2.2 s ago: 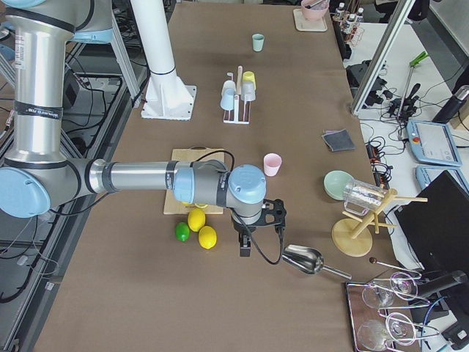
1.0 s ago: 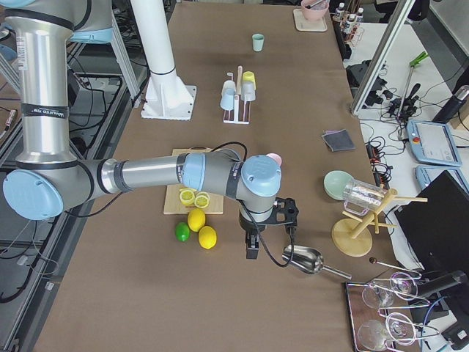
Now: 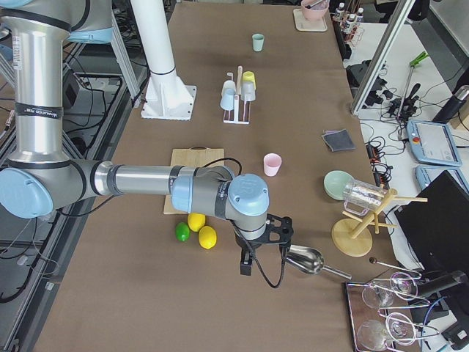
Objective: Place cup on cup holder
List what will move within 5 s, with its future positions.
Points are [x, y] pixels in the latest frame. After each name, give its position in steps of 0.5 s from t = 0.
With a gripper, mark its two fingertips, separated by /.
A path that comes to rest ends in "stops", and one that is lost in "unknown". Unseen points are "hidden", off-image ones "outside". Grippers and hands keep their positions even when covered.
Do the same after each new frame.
robot's left gripper: outside outside outside outside/[270, 7] [276, 13]/[262, 19] [271, 27]/[257, 28] [269, 35]/[255, 33] [267, 40]/[253, 38] [265, 43]/[252, 41] stops
robot's right gripper: [253, 239]/[249, 268] [255, 241]/[250, 270] [259, 244]/[255, 273] [270, 247]/[267, 277] [272, 237]/[271, 265] [281, 209]/[279, 234] [284, 177]/[283, 199] [285, 153]/[286, 173] [281, 139]/[284, 156] [289, 134]/[295, 149] [293, 136]/[302, 150]

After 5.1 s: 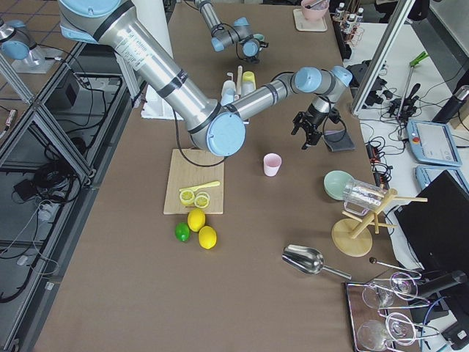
mint green cup: [258, 43] [258, 43] [258, 43] [258, 43] [258, 43] [258, 43] [258, 43] [260, 39] [266, 29] [271, 19] [275, 15]
robot's left gripper: [264, 43]/[251, 42] [263, 43]/[251, 41] [263, 43]/[250, 41] [263, 43]/[251, 41] [263, 42]/[251, 41] [264, 42]/[251, 40] [264, 41]/[252, 40] [263, 41]/[253, 39] [269, 31]/[260, 30] [278, 18]/[267, 18] [283, 12]/[272, 15]
robot's right gripper: [293, 135]/[303, 149] [289, 139]/[301, 152] [290, 135]/[303, 147] [282, 137]/[295, 149] [281, 142]/[295, 153] [280, 146]/[294, 158] [275, 149]/[289, 160] [271, 154]/[285, 165] [270, 157]/[284, 168] [268, 159]/[283, 170] [267, 162]/[282, 172]

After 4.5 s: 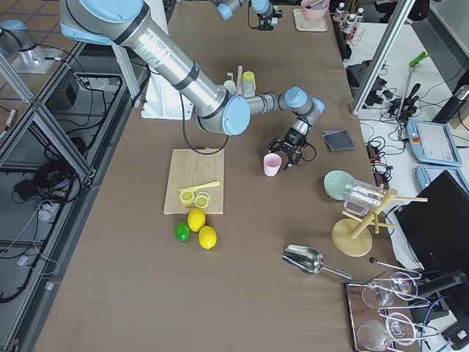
pink cup: [272, 164] [272, 164] [272, 164] [272, 164] [272, 164] [272, 164] [271, 163] [271, 163] [271, 157] [272, 149] [272, 142]
mint green cup: [272, 18] [275, 15] [278, 12] [275, 15] [268, 24] [259, 33] [246, 41] [234, 49] [231, 54] [229, 60] [228, 65]
robot's left gripper: [279, 16]/[268, 17] [283, 13]/[272, 16] [283, 15]/[271, 19] [288, 12]/[277, 20] [278, 25]/[267, 32] [259, 36]/[247, 40] [243, 35]/[230, 37] [240, 52]/[226, 53] [236, 62]/[223, 62] [234, 68]/[221, 68] [234, 70]/[221, 70]
robot's right gripper: [268, 160]/[283, 170] [267, 162]/[282, 172] [265, 161]/[279, 172] [265, 162]/[279, 173] [264, 163]/[278, 174] [263, 163]/[277, 174] [262, 163]/[275, 174] [263, 164]/[274, 173] [260, 162]/[271, 170] [264, 154]/[275, 162] [269, 139]/[280, 147]

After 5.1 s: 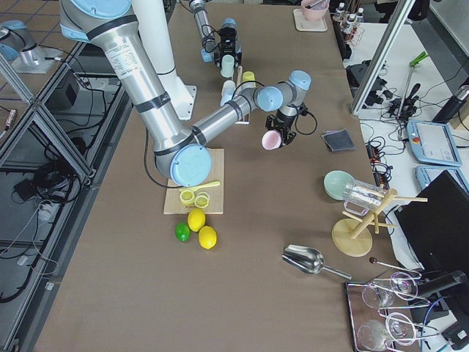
pink cup: [272, 140] [276, 127] [281, 114] [286, 101] [277, 92] [269, 82] [262, 78] [257, 78] [255, 79] stops
mint green cup: [227, 66] [228, 66] [229, 67] [229, 67] [229, 72] [228, 77] stops
robot's left gripper: [234, 70]/[221, 70] [234, 70]/[221, 71] [235, 71]/[222, 71] [236, 71]/[223, 72] [236, 72]/[224, 73] [237, 73]/[223, 74] [239, 71]/[222, 72] [239, 71]/[222, 72] [244, 69]/[226, 70] [258, 68]/[241, 71] [274, 66]/[259, 71]
robot's right gripper: [271, 136]/[281, 145] [278, 120]/[288, 129] [279, 102]/[290, 111] [280, 88]/[291, 95] [269, 78]/[281, 85] [264, 74]/[276, 81] [258, 74]/[269, 80] [255, 74]/[266, 80] [253, 74]/[264, 80] [251, 75]/[262, 81] [250, 74]/[260, 80]

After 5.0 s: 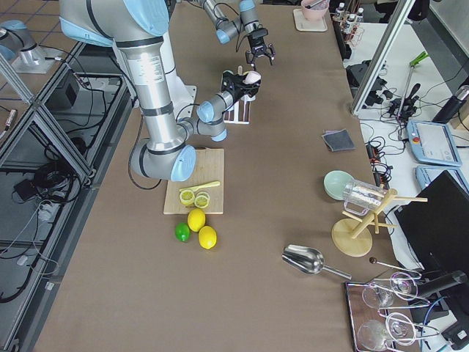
pink cup: [251, 79] [251, 80] [250, 80] [250, 80] [249, 81] [249, 85] [249, 90] [249, 95] stops
robot's left gripper: [273, 66]/[258, 71] [277, 54]/[265, 62] [272, 34]/[263, 43] [265, 12]/[261, 20] outside/[252, 0] outside stops
robot's right gripper: [250, 74]/[260, 80] [250, 75]/[260, 82] [252, 76]/[261, 82] [250, 76]/[260, 82] [249, 76]/[258, 82] [245, 75]/[258, 84] [245, 75]/[259, 83] [247, 82]/[262, 88] [254, 96]/[270, 104] [260, 120]/[272, 135] [269, 158]/[273, 178]

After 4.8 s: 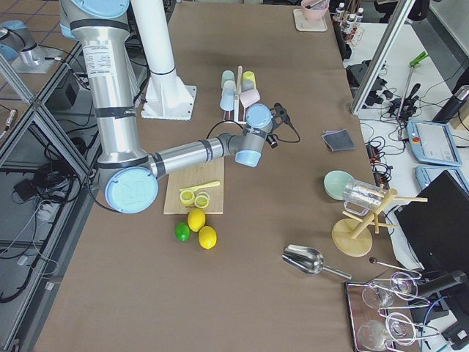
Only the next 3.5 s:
robot's right gripper: [267, 145]/[273, 164] [268, 181]/[267, 202] [261, 204]/[258, 225] [251, 226]/[250, 249] [245, 238]/[244, 265] [239, 241]/[237, 269] stops

